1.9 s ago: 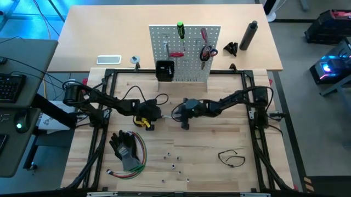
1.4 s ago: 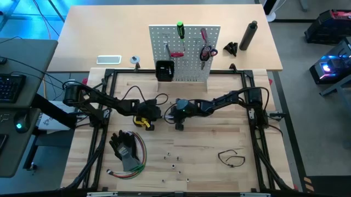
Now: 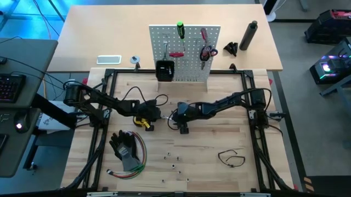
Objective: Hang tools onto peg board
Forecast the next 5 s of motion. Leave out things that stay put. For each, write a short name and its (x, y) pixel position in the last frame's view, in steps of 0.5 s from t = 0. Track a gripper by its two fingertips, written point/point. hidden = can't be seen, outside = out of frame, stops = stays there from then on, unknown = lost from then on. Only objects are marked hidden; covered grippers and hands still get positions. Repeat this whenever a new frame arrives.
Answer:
silver combination wrench: (168, 118) (169, 118) (170, 118) (172, 117) (174, 116) (177, 114) (181, 104) (180, 88) (175, 71) (172, 56) (171, 53)
robot's left gripper: (160, 118)/(160, 118) (163, 116)/(163, 116) (164, 117)/(164, 117) (164, 118)/(164, 118) (166, 113)/(166, 113) (159, 103)/(159, 103) (155, 106)/(155, 106) (156, 110)/(156, 110) (158, 112)/(158, 112) stops
robot's right gripper: (173, 124)/(173, 118) (173, 122)/(173, 116) (173, 122)/(173, 116) (176, 119)/(176, 118) (176, 120)/(176, 119) (176, 117)/(176, 117) (175, 105)/(175, 104) (175, 79)/(175, 78) (174, 61)/(174, 60) (174, 57)/(174, 56) (175, 54)/(176, 52)

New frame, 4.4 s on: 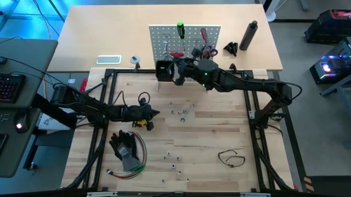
silver combination wrench: (172, 57) (173, 53) (163, 55) (158, 57) (164, 57) (167, 57) (159, 57) (164, 57) (162, 57) (162, 58) (166, 58)
silver combination wrench: (189, 111) (189, 111) (189, 111) (189, 111) (189, 111) (189, 111) (189, 111) (189, 111) (189, 114) (188, 125) (187, 130)
robot's left gripper: (160, 112)/(160, 112) (160, 112)/(160, 112) (160, 112)/(160, 112) (161, 115)/(161, 115) (171, 117)/(171, 120) (182, 123)/(182, 127) (184, 120)/(185, 124) (184, 125)/(184, 129) (182, 127)/(182, 131) (180, 124)/(180, 128) (181, 128)/(181, 132)
robot's right gripper: (174, 58)/(174, 57) (175, 54)/(176, 53) (174, 61)/(177, 54) (181, 74)/(184, 67) (197, 104)/(198, 97) (196, 111)/(198, 104) (194, 104)/(194, 101) (193, 108)/(193, 107) (195, 113)/(195, 112) (196, 124)/(196, 124) (196, 127)/(196, 126)

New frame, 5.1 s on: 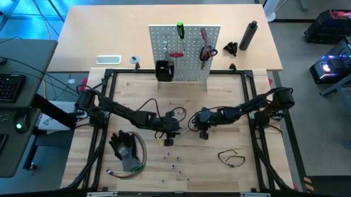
silver combination wrench: (187, 130) (186, 130) (186, 130) (185, 129) (185, 128) (183, 125) (178, 110) (168, 83) (160, 60) (160, 59) (159, 56)
robot's left gripper: (181, 129)/(181, 133) (182, 133)/(181, 139) (183, 128)/(184, 134) (180, 129)/(180, 134) (179, 131)/(179, 132) (178, 126)/(177, 127) (172, 108)/(172, 109) (154, 76)/(155, 77) (151, 63)/(152, 64) (150, 62)/(150, 63) (148, 59)/(149, 60)
robot's right gripper: (196, 128)/(196, 127) (193, 128)/(193, 128) (193, 129)/(193, 129) (193, 130)/(193, 129) (193, 130)/(193, 130) (194, 124)/(195, 123) (199, 112)/(199, 111) (202, 111)/(202, 111) stops

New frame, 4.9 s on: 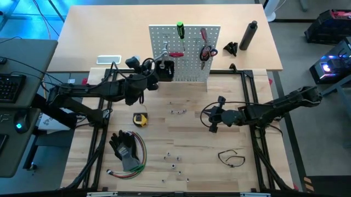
silver combination wrench: (160, 57) (159, 55) (159, 51) (159, 52) (160, 54) (159, 54) (159, 55) (163, 55) (167, 55) stops
robot's left gripper: (149, 60)/(150, 61) (149, 58)/(150, 59) (148, 55)/(149, 56) (149, 53)/(151, 56) (146, 58)/(150, 63) (152, 74)/(155, 80) (152, 98)/(154, 104) (153, 110)/(153, 117) (156, 117)/(157, 123) (159, 119)/(160, 125) (159, 118)/(160, 124)
robot's right gripper: (202, 111)/(203, 111) (203, 112)/(203, 111) (203, 112)/(203, 111) (203, 112)/(203, 111) (203, 112)/(203, 111) (203, 112)/(203, 111) (202, 122)/(202, 122) (201, 126)/(201, 123) (203, 127)/(203, 124) (207, 127)/(208, 124) (219, 109)/(220, 106)

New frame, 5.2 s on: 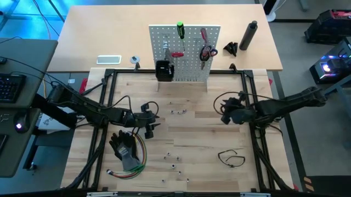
robot's right gripper: (220, 104)/(222, 101) (212, 104)/(213, 101) (204, 112)/(204, 109) (193, 112)/(193, 109) (187, 110)/(187, 107) (186, 109)/(187, 106) (185, 111)/(185, 108) (185, 111)/(186, 109) (187, 111)/(187, 110) (187, 111)/(187, 109) (200, 128)/(199, 122)

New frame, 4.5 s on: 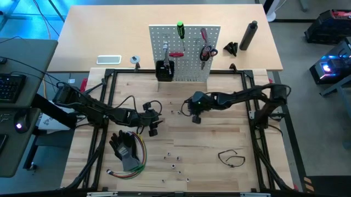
small metal socket: hidden hidden hidden hidden hidden (186, 123) (180, 117) stops
robot's left gripper: (162, 115)/(163, 121) (162, 114)/(163, 120) (162, 114)/(164, 120) (162, 114)/(164, 120) (163, 114)/(165, 119) (170, 115)/(171, 120) (180, 115)/(181, 121) (184, 113)/(185, 119) (185, 112)/(186, 117) stops
robot's right gripper: (187, 111)/(187, 109) (200, 128)/(199, 122) (201, 131)/(200, 126) (201, 128)/(201, 127) (196, 127)/(195, 126) (186, 124)/(186, 122) (180, 118)/(180, 116) stops

